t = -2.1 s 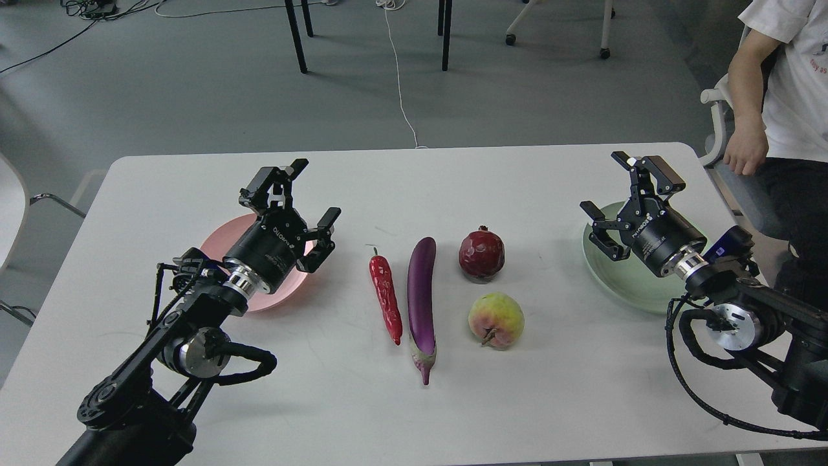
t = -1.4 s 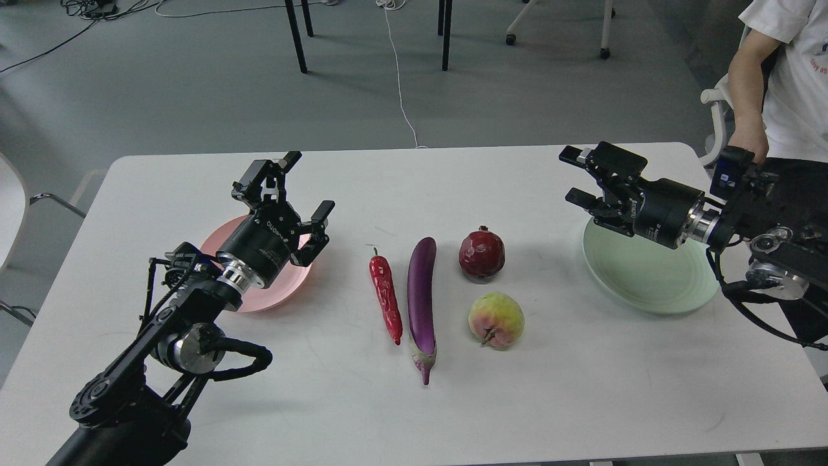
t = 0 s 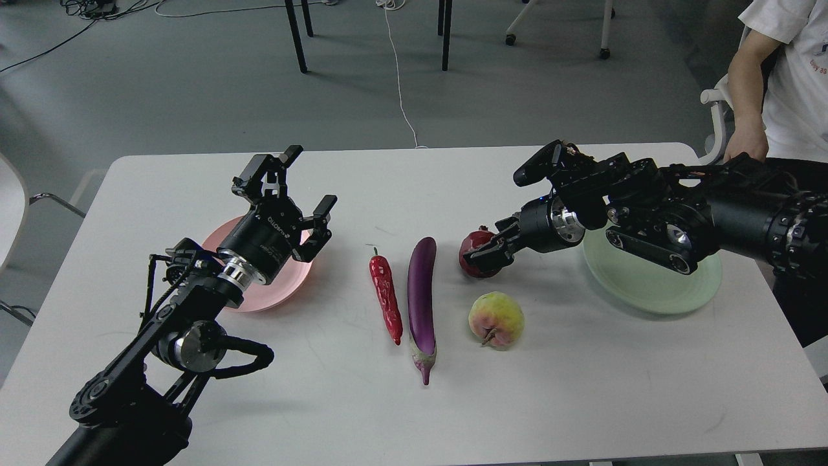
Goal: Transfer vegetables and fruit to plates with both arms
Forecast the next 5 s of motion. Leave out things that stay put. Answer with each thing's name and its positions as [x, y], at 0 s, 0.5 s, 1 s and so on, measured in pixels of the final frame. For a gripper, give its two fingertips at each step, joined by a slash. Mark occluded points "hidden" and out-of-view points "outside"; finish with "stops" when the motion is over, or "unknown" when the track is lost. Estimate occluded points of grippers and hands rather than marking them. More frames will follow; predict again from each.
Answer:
dark red pomegranate: [481, 254] [483, 244] [485, 232] [561, 186] [645, 202] [674, 231] [647, 234] [687, 262] [663, 275] [646, 269] [658, 278]
robot's right gripper: [467, 260]/[497, 232] [467, 267]/[493, 239] [472, 253]/[486, 237] [577, 189]/[596, 174] [639, 210]/[659, 195] [666, 239]/[685, 223] [636, 249]/[668, 219] [623, 226]/[658, 198] [514, 273]/[541, 246] [470, 321]/[493, 286] [485, 325]/[506, 288]

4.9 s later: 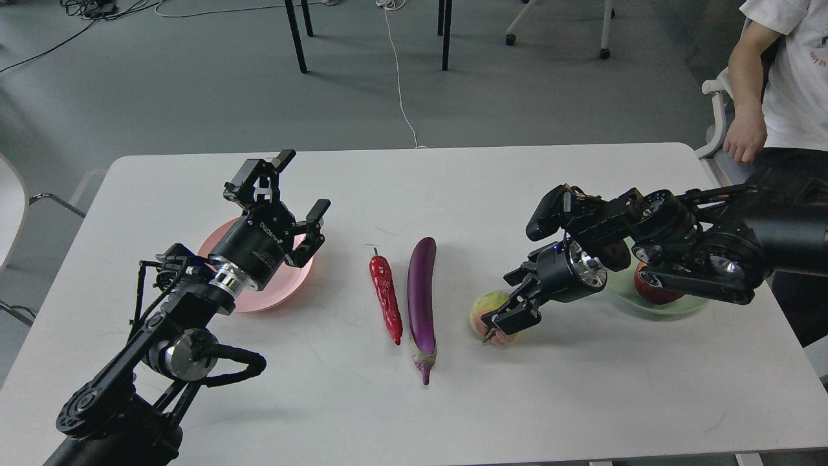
dark red pomegranate: [660, 278] [644, 274] [658, 279] [643, 273] stops
yellow-pink peach: [497, 318] [498, 316] [507, 295] [576, 206] [647, 205] [689, 208] [701, 215] [687, 241] stops
robot's left gripper: [295, 154]/[330, 200] [293, 155]/[327, 200] [289, 155]/[323, 201] [288, 155]/[323, 200] [289, 159]/[323, 204] [287, 157]/[322, 203] [284, 155]/[320, 201] [284, 153]/[319, 199] [282, 153]/[317, 199] [238, 149]/[270, 195] [159, 107]/[200, 154]
robot's right gripper: [486, 324]/[507, 286] [479, 325]/[492, 302] [488, 303]/[497, 286] [563, 204]/[576, 189] [629, 205]/[645, 192] [680, 212]/[698, 199] [677, 215]/[699, 196] [672, 241]/[709, 210] [654, 196]/[695, 168] [607, 100]/[620, 135] [616, 116]/[591, 162]

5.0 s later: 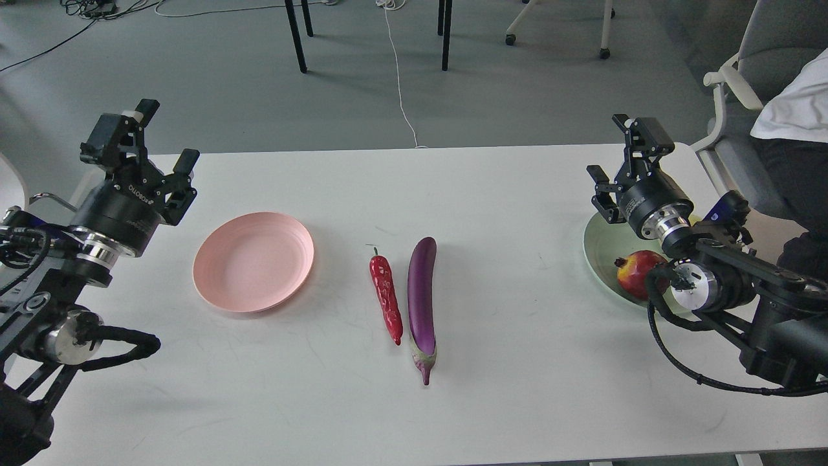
long purple eggplant: [422, 308] [422, 308] [422, 308] [422, 308] [420, 307] [419, 306] [418, 306] [419, 306] [425, 307] [401, 282] [368, 252]
robot's left gripper: [158, 105]/[200, 152] [351, 228]/[324, 211] [460, 254]/[429, 223] [470, 275]/[431, 251] [464, 275]/[425, 252] [462, 269]/[423, 247] [444, 269]/[406, 248] [446, 282]/[408, 260] [438, 277]/[431, 272] [474, 249]/[467, 246] [379, 219]/[372, 217]
robot's right gripper: [617, 117]/[591, 163] [616, 136]/[592, 181] [633, 132]/[609, 178] [639, 128]/[615, 174] [639, 133]/[615, 178] [636, 136]/[613, 182] [634, 144]/[611, 189] [636, 142]/[613, 187] [633, 142]/[611, 187] [633, 144]/[611, 189] [629, 151]/[609, 195]

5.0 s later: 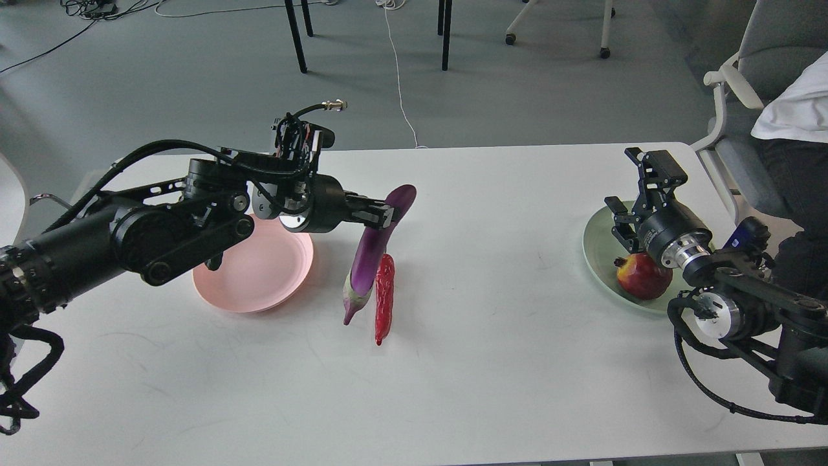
long purple eggplant: [373, 251] [258, 264] [241, 268] [235, 268] [226, 268] stops
red chili pepper: [384, 296] [384, 296] [384, 296] [384, 296] [384, 296] [384, 296] [384, 296] [384, 296] [380, 295] [348, 281] [289, 272]
robot's left gripper: [385, 219]/[378, 216] [282, 232]/[275, 229] [262, 238]/[246, 233] [274, 229]/[234, 216] [389, 218]/[352, 193] [432, 265]/[390, 247] [409, 278]/[368, 262] [414, 283]/[373, 268] [391, 284]/[386, 282] [396, 241]/[391, 238] [313, 257]/[306, 254]
robot's right gripper: [629, 150]/[609, 195] [625, 153]/[605, 198] [625, 154]/[605, 199] [625, 155]/[605, 199] [624, 155]/[605, 200] [624, 162]/[605, 206] stops

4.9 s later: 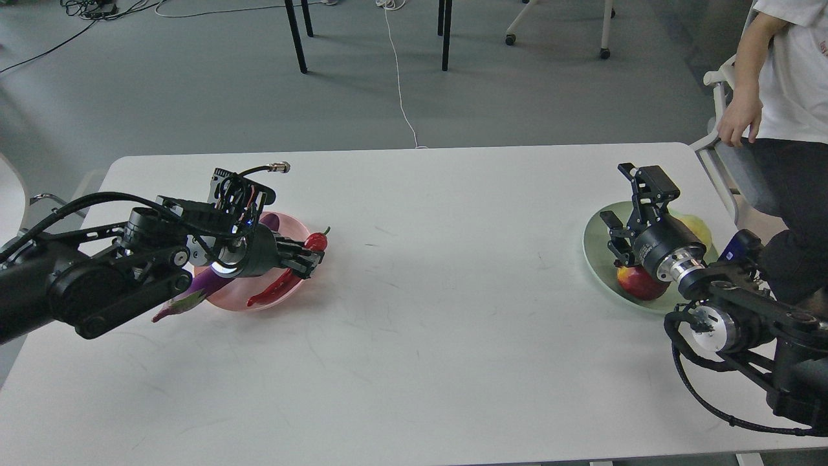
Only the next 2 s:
red chili pepper: [291, 272] [275, 269] stops
robot's left gripper: [314, 260]/[308, 257] [312, 255]/[277, 241] [342, 202]/[301, 197] [398, 91]/[392, 138] [303, 139]/[331, 184]
robot's right gripper: [622, 166]/[604, 210] [622, 173]/[605, 217] [624, 159]/[605, 203] [630, 66]/[606, 118] [578, 116]/[555, 163]

